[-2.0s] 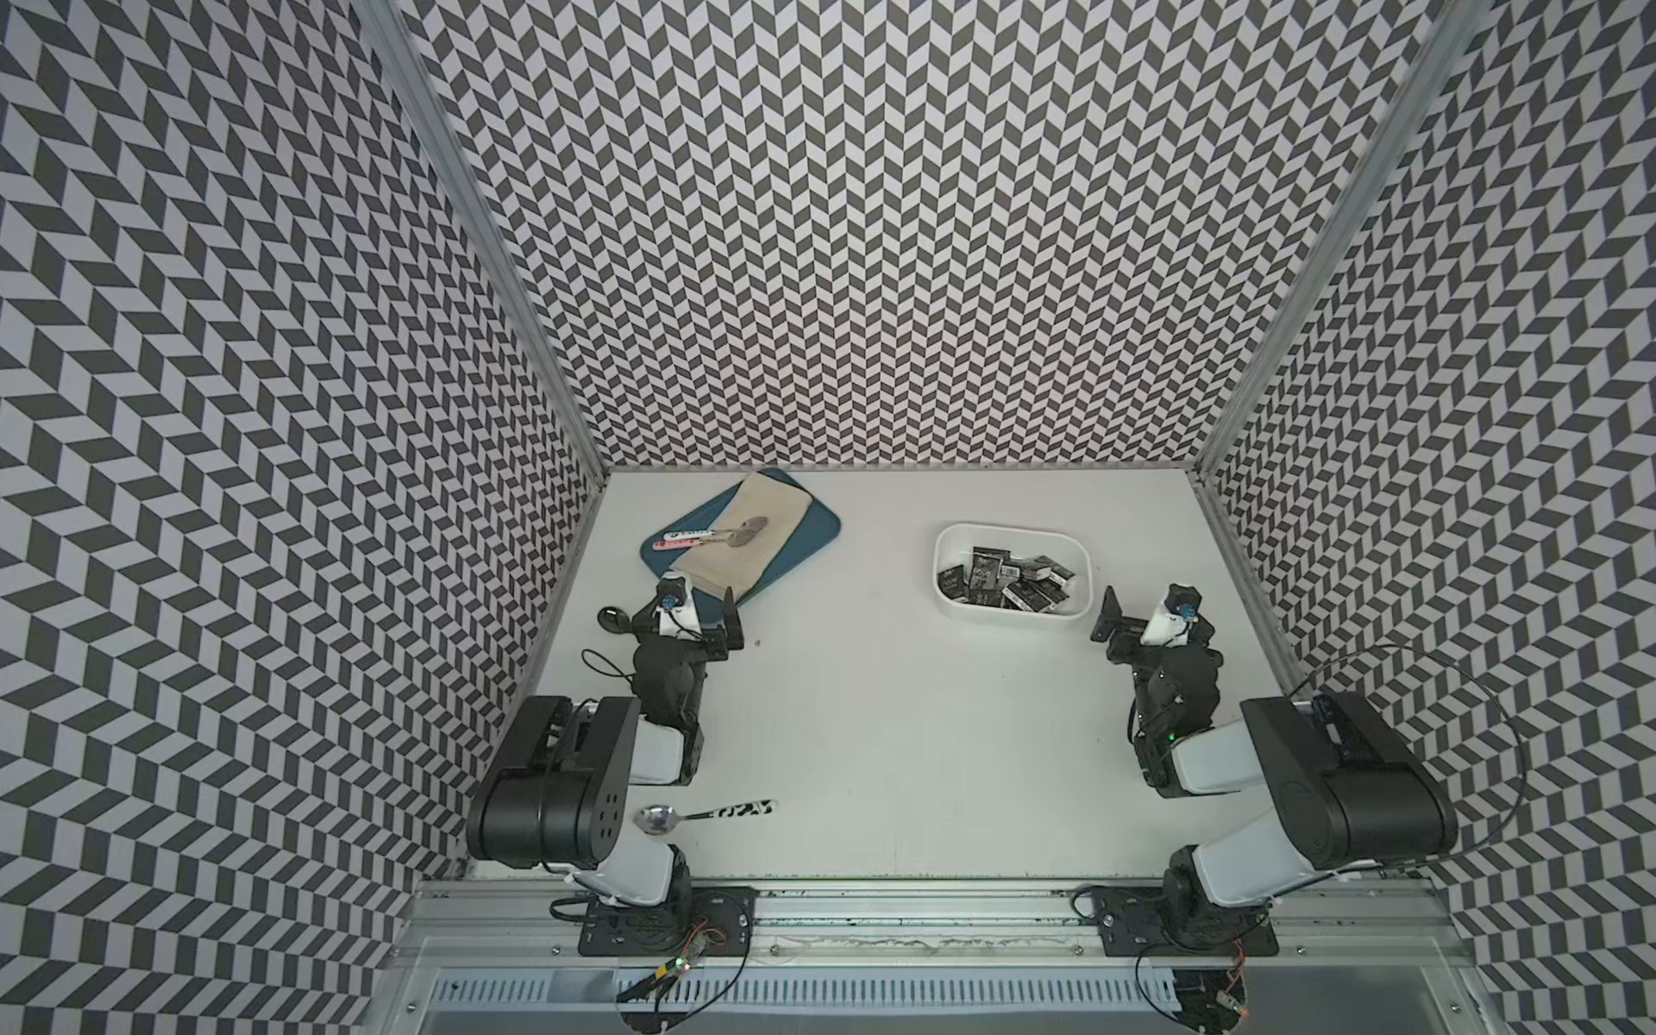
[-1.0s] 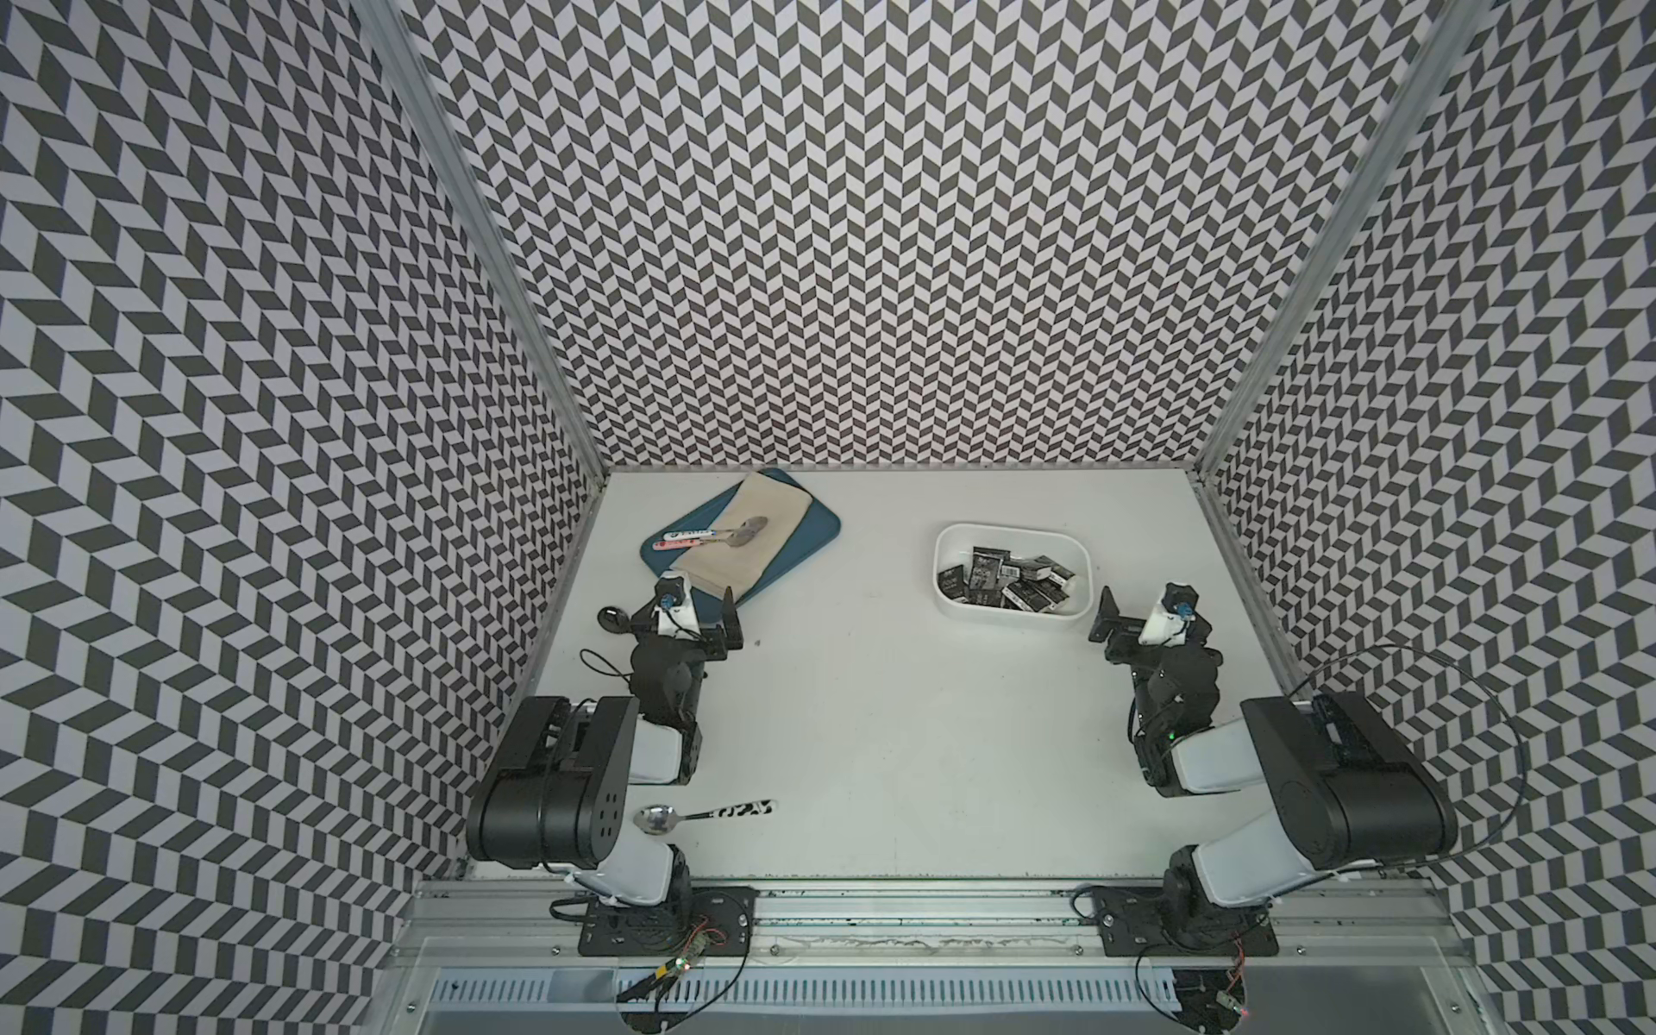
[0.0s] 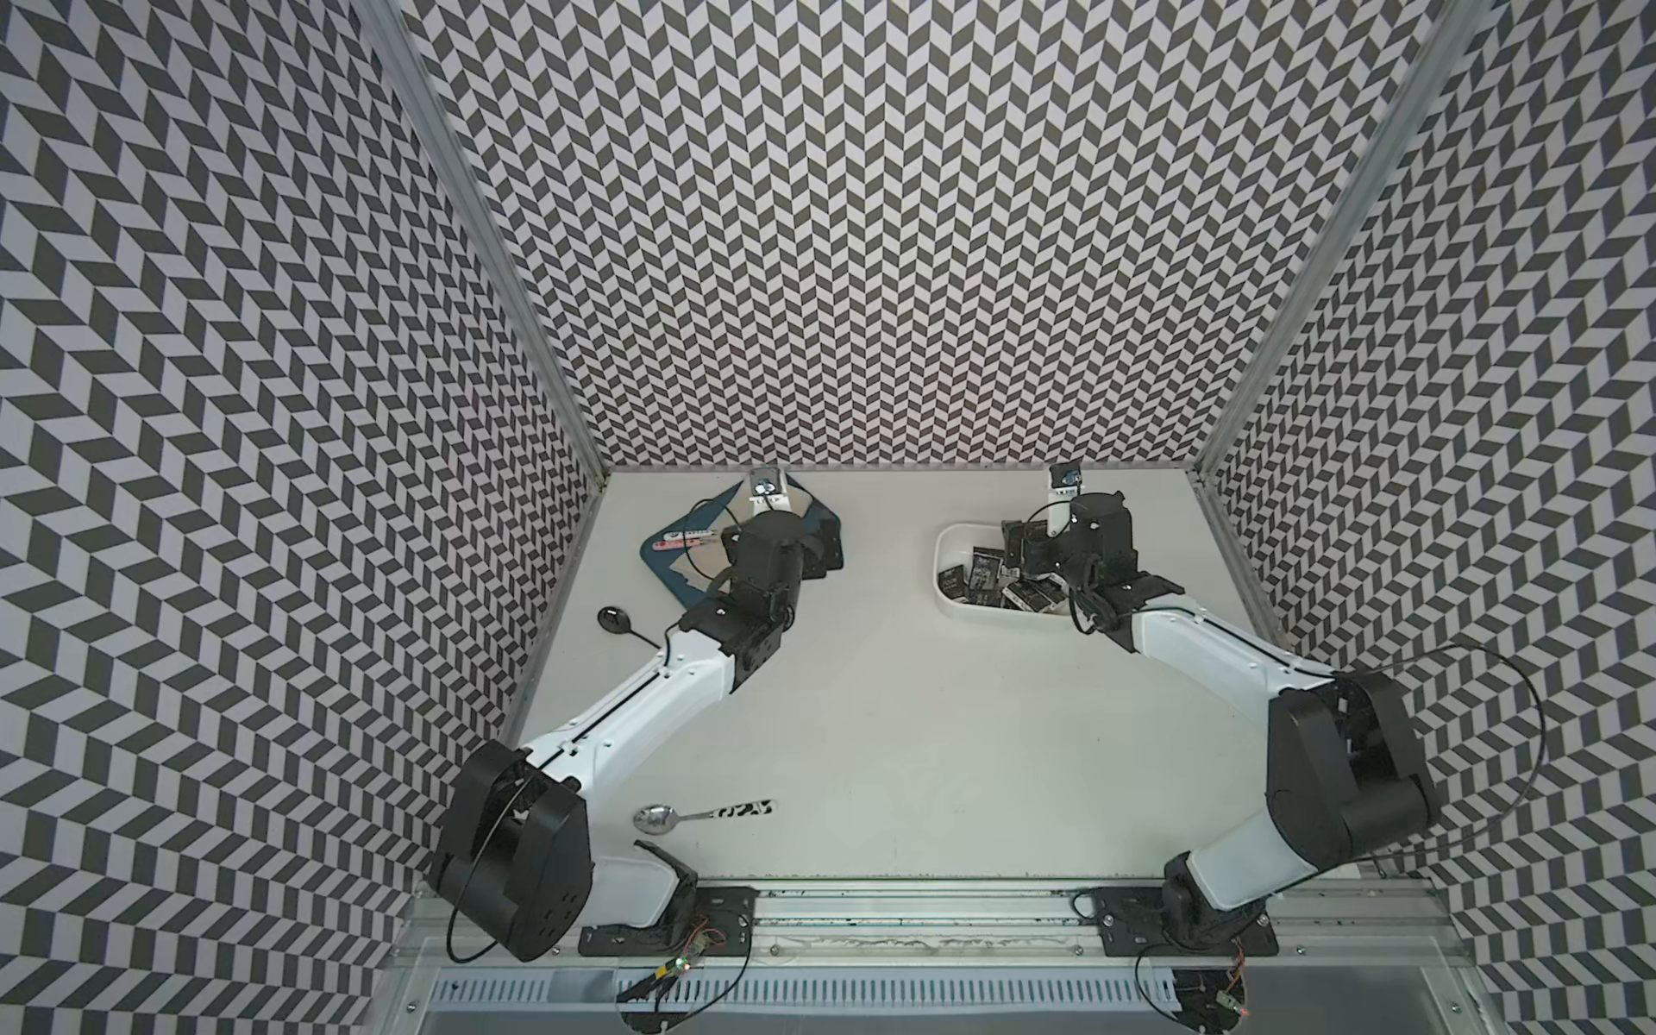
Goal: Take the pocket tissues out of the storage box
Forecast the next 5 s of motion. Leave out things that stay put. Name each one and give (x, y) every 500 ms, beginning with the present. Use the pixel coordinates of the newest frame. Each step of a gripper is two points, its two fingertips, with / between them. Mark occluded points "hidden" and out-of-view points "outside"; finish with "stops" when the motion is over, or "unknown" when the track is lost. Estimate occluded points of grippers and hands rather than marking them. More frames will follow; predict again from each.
white plastic storage box: (1012, 572) (1012, 572) (1012, 572) (1009, 574) (975, 586) (932, 601) (926, 603) (926, 603) (924, 603) (911, 599) (908, 587)
black pocket tissue pack: (991, 561) (991, 561) (991, 561) (986, 564) (948, 582) (901, 603) (895, 605) (895, 605) (893, 605) (884, 603) (891, 588)
black pocket tissue pack: (986, 582) (986, 582) (986, 582) (981, 584) (949, 600) (909, 621) (903, 624) (903, 624) (901, 624) (892, 621) (894, 611)
black pocket tissue pack: (1045, 564) (1045, 564) (1045, 564) (1043, 566) (1007, 569) (956, 574) (950, 574) (950, 574) (945, 572) (923, 563) (908, 551)
robot's left gripper: (755, 521)/(824, 514) (779, 542)/(849, 543) (781, 541)/(851, 541) (787, 540)/(857, 541) (794, 539)/(863, 541) (785, 537)/(856, 540) (782, 541)/(853, 543) (794, 550)/(863, 553) stops
robot's right gripper: (1007, 523)/(1067, 516) (1073, 552)/(1115, 558) (1075, 575)/(1095, 579) (1084, 577)/(1089, 578) (1049, 571)/(1053, 570) (977, 568)/(995, 562) (1003, 592)/(1028, 598) (984, 617)/(1000, 626) (977, 619)/(988, 626) (968, 601)/(976, 605) (967, 571)/(974, 575)

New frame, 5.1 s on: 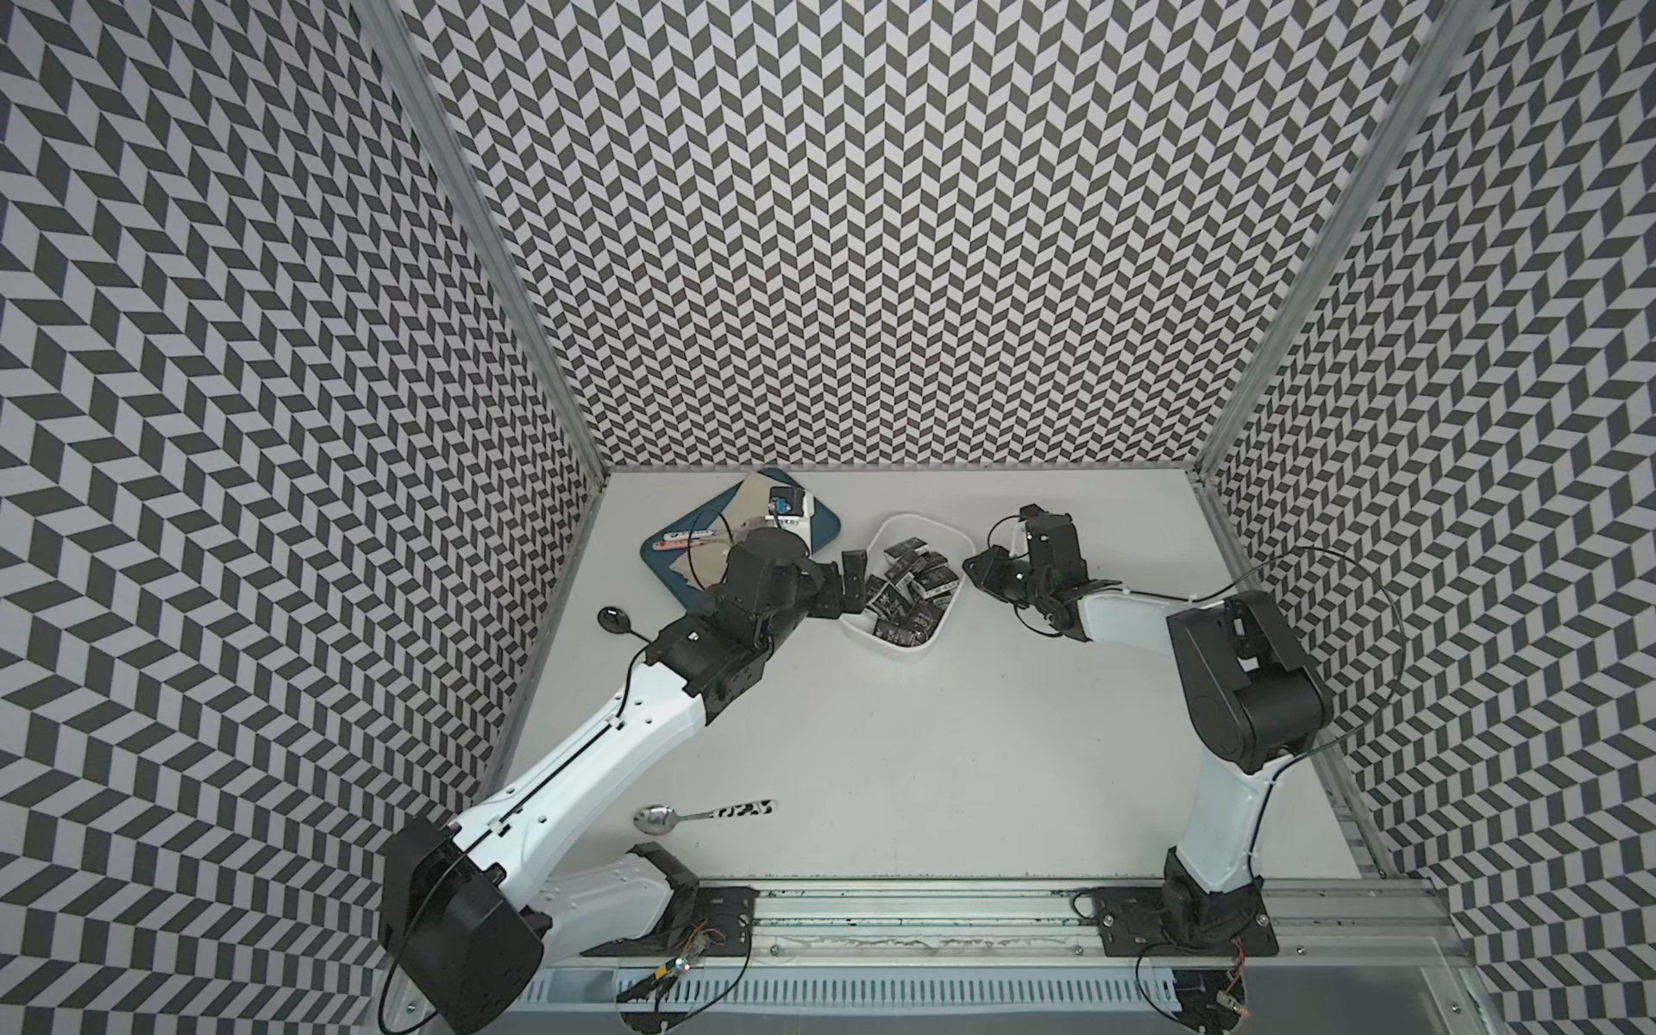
black pocket tissue pack: (893, 585) (896, 580) (898, 577) (898, 577) (898, 577) (901, 574) (906, 574) (932, 590) (910, 693) (900, 727) (900, 727)
robot's left gripper: (795, 552)/(864, 556) (790, 552)/(860, 556) (771, 564)/(841, 558) (771, 566)/(841, 560) (772, 567)/(842, 561) (772, 567)/(842, 561) (769, 566)/(840, 560) (772, 552)/(843, 546) (774, 534)/(845, 526) stops
robot's right gripper: (966, 564)/(973, 568) (961, 543)/(976, 549) (936, 542)/(961, 546) (915, 566)/(941, 571) (906, 543)/(933, 548) (906, 555)/(929, 560) (910, 560)/(919, 562) (950, 569)/(957, 571) (911, 719)/(918, 718) (902, 717)/(920, 712) (891, 617)/(922, 605)

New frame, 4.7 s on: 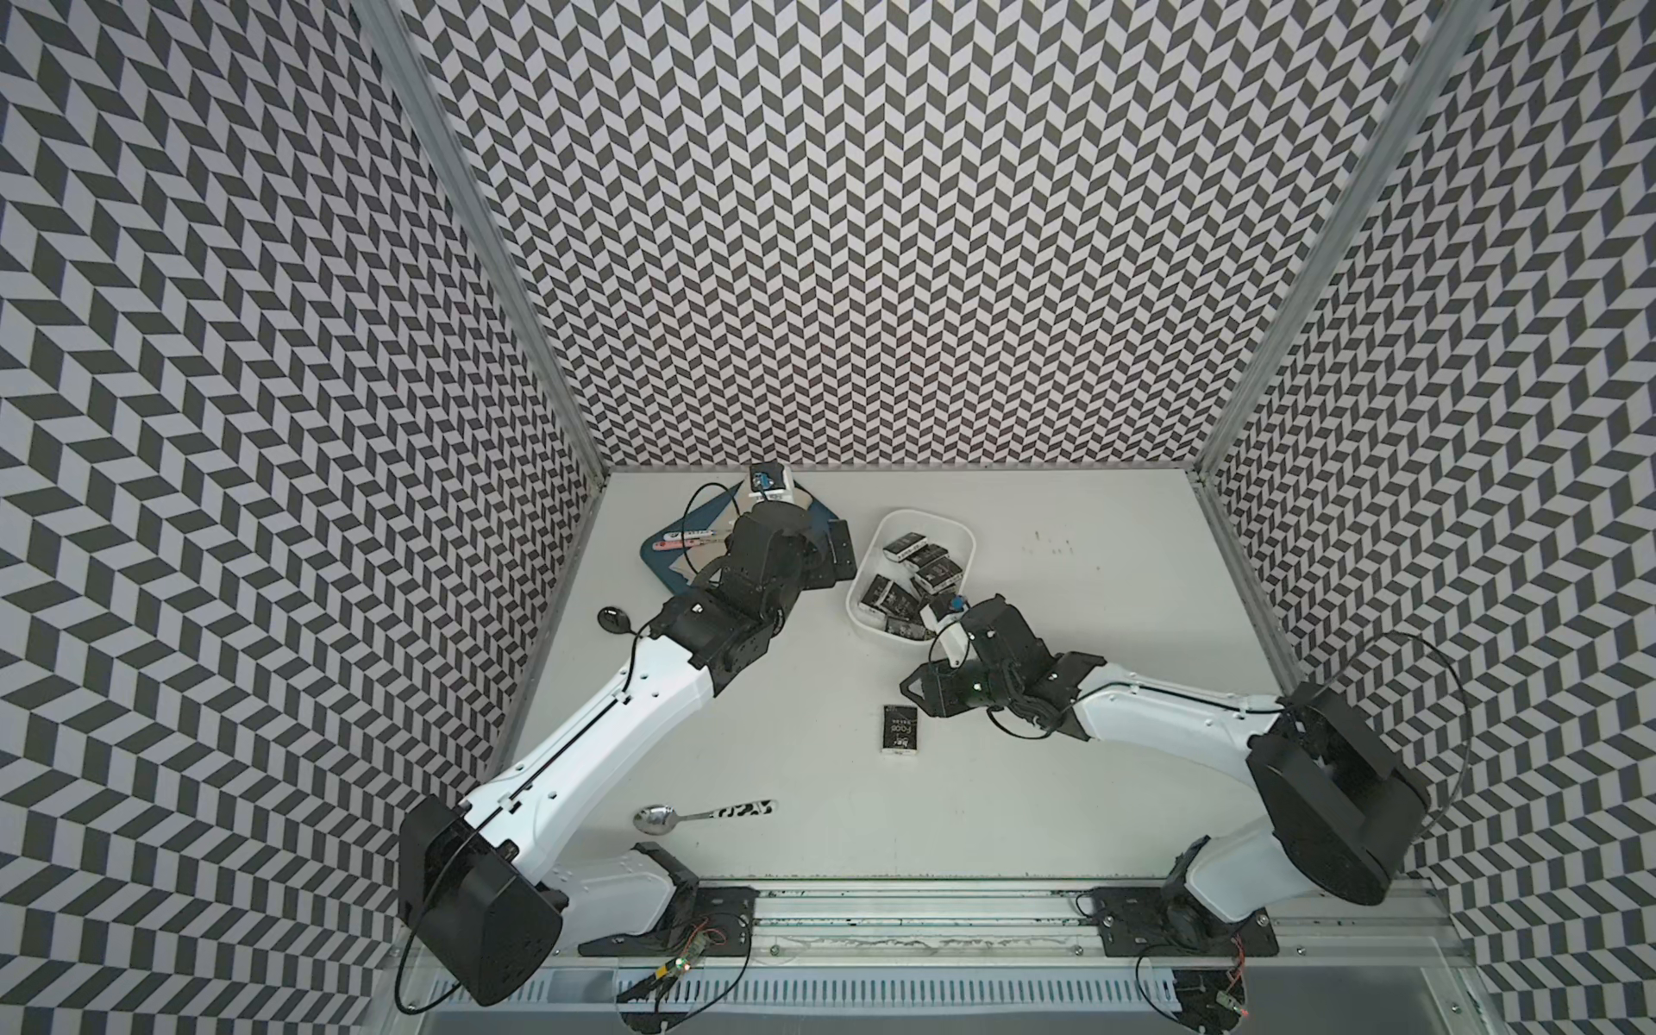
black pocket tissue pack: (900, 603) (900, 603) (900, 603) (900, 606) (900, 608) (900, 608) (900, 608) (900, 608) (900, 608) (911, 592) (952, 619)
robot's right gripper: (900, 690)/(922, 684) (894, 599)/(927, 585) (888, 607)/(919, 583) (879, 614)/(905, 585) (886, 613)/(901, 595) (893, 585)/(908, 573) (890, 588)/(908, 574) (883, 613)/(902, 598) (892, 605)/(899, 600) (891, 583)/(896, 579) (940, 622)/(945, 620)

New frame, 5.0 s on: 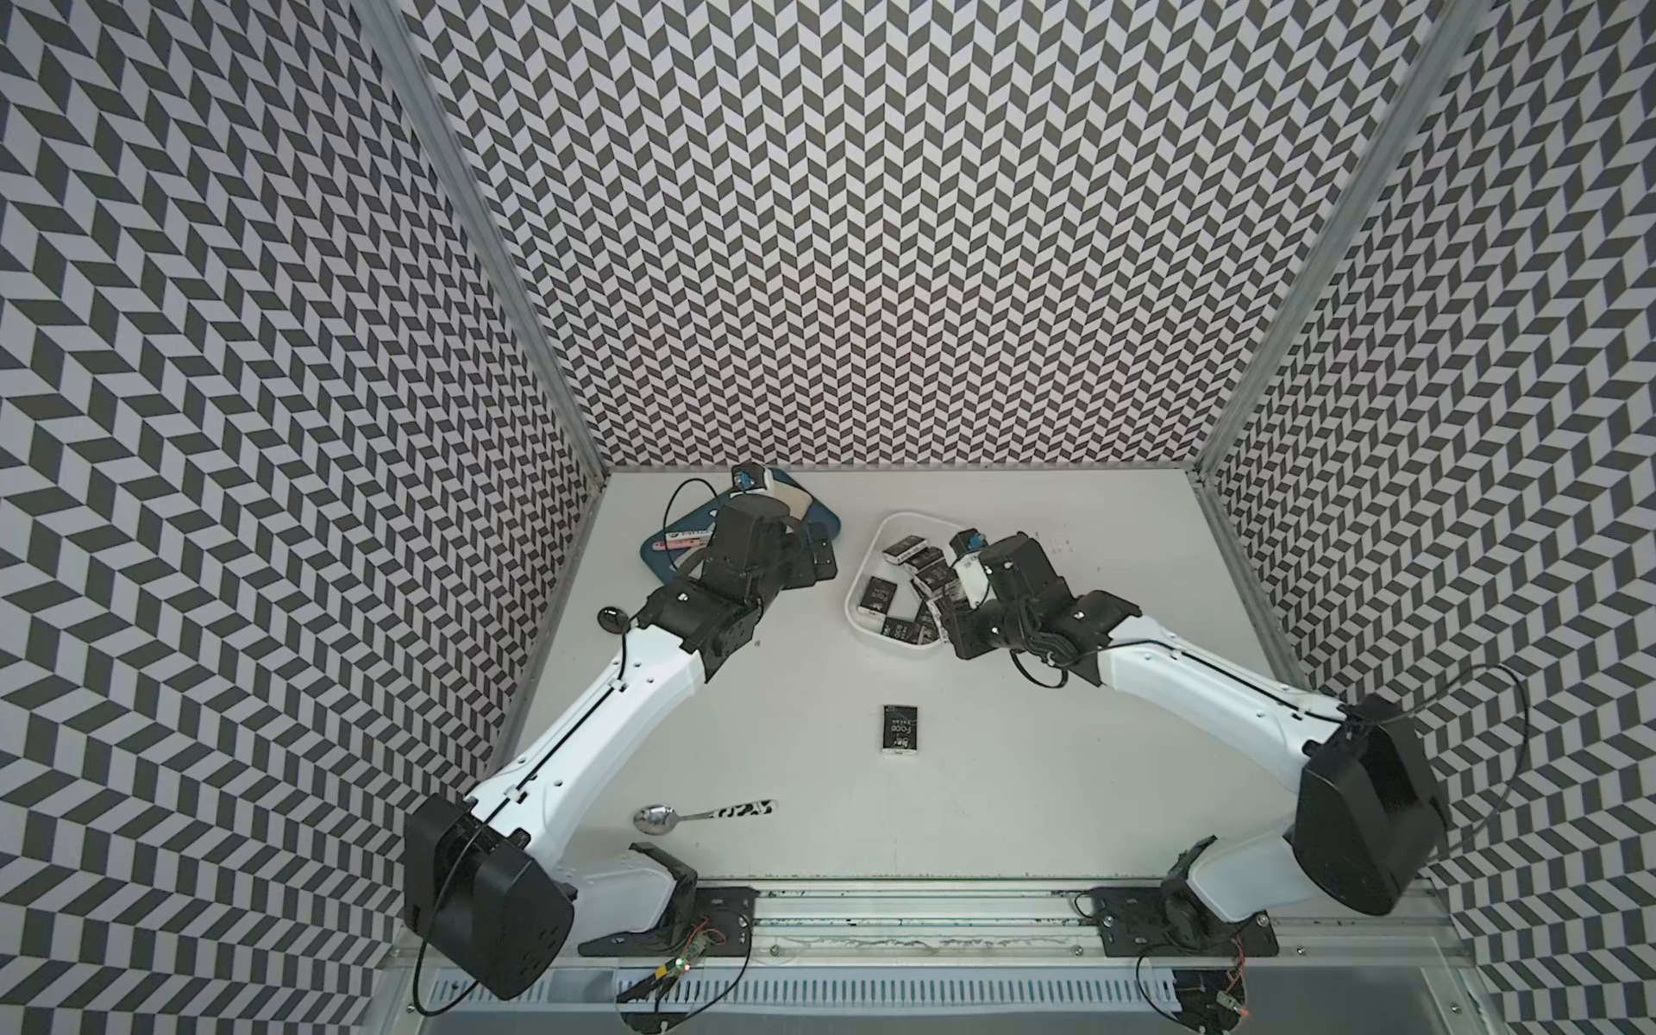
black pocket tissue pack: (952, 618) (952, 688) (952, 712) (951, 712) (946, 703) (942, 693) (942, 693) (942, 693) hidden hidden hidden
robot's right gripper: (940, 622)/(945, 620) (965, 708)/(975, 706) (948, 694)/(972, 688) (954, 720)/(974, 716) (951, 709)/(964, 709) (947, 690)/(966, 691) (911, 711)/(936, 705) (902, 741)/(925, 735) (900, 741)/(914, 737) (904, 710)/(916, 709) (907, 701)/(923, 700)

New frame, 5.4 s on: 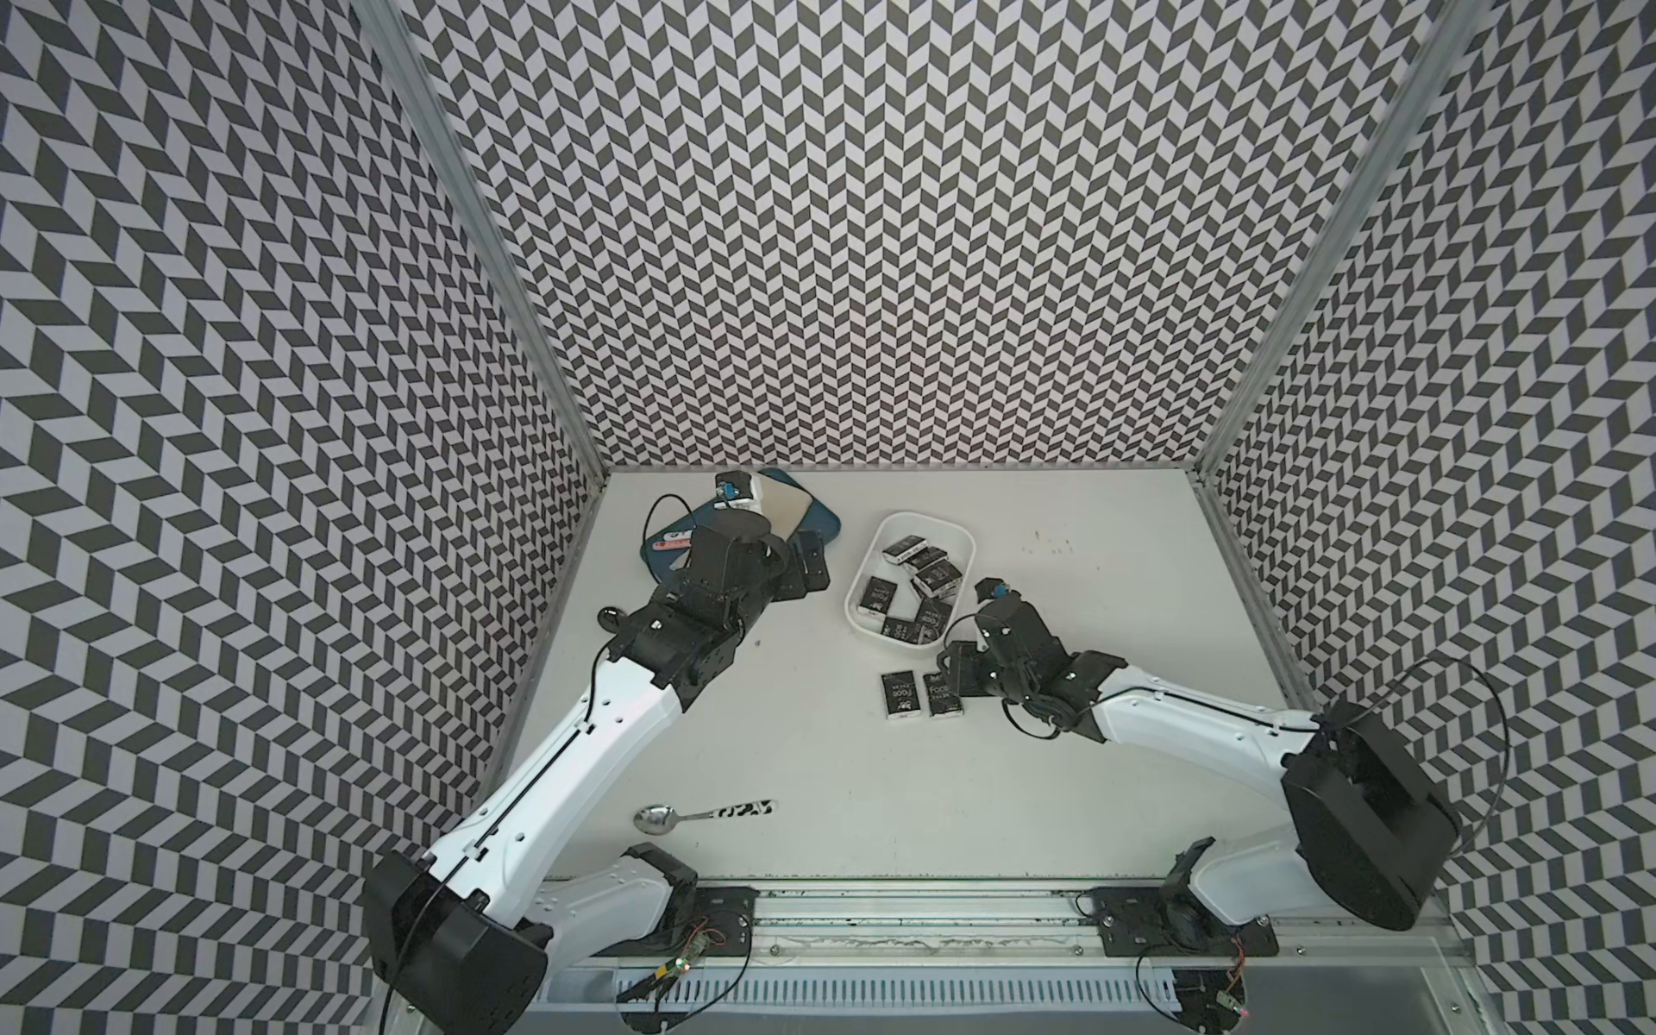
robot's right gripper: (937, 661)/(961, 661) (946, 690)/(969, 689) (935, 700)/(952, 699) (928, 698)/(945, 699) (928, 669)/(952, 668) (895, 554)/(922, 556) (882, 553)/(907, 561) (890, 540)/(915, 551) (893, 535)/(916, 546) (896, 532)/(905, 537) (900, 534)/(901, 535)

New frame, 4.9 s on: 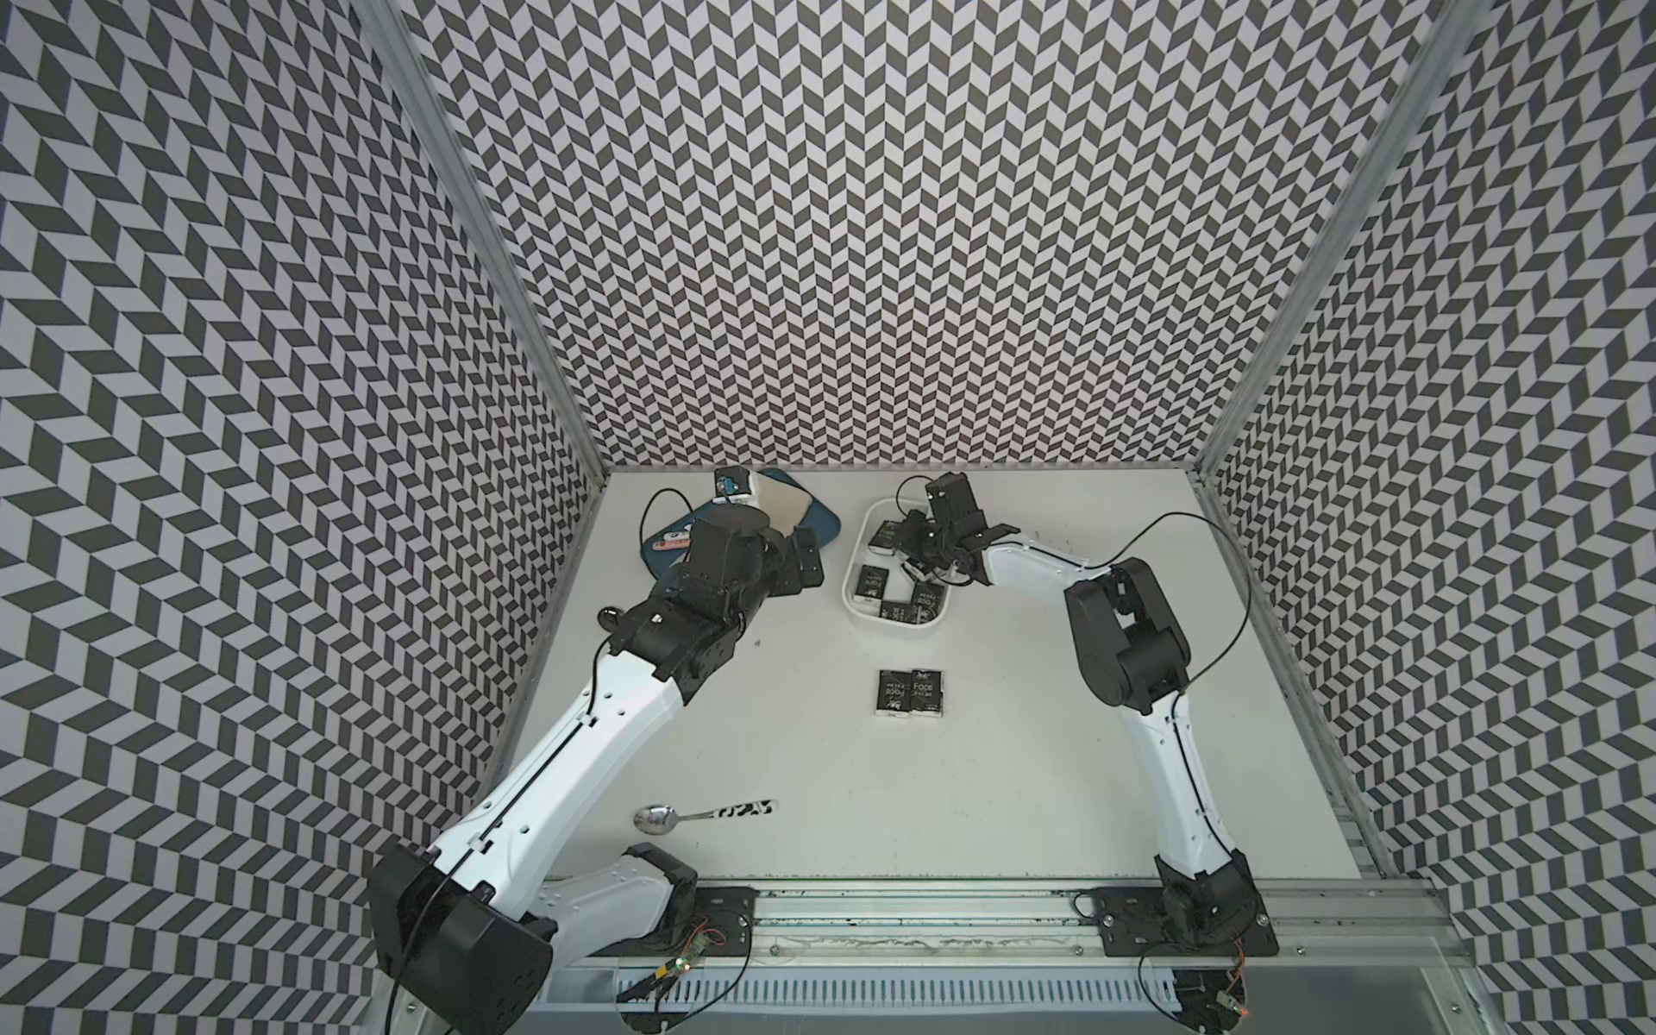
black pocket tissue pack: (890, 536) (895, 541) (916, 533) (981, 589) (991, 672) (970, 696) stops
robot's right gripper: (900, 534)/(902, 535) (905, 539)/(906, 539) (929, 532)/(930, 533) (1003, 574)/(1005, 575) (998, 685)/(1000, 685) (984, 696)/(986, 697) (976, 697)/(977, 697) (969, 695)/(975, 696) (956, 643)/(976, 645) (896, 562)/(919, 563) (881, 592)/(904, 593)

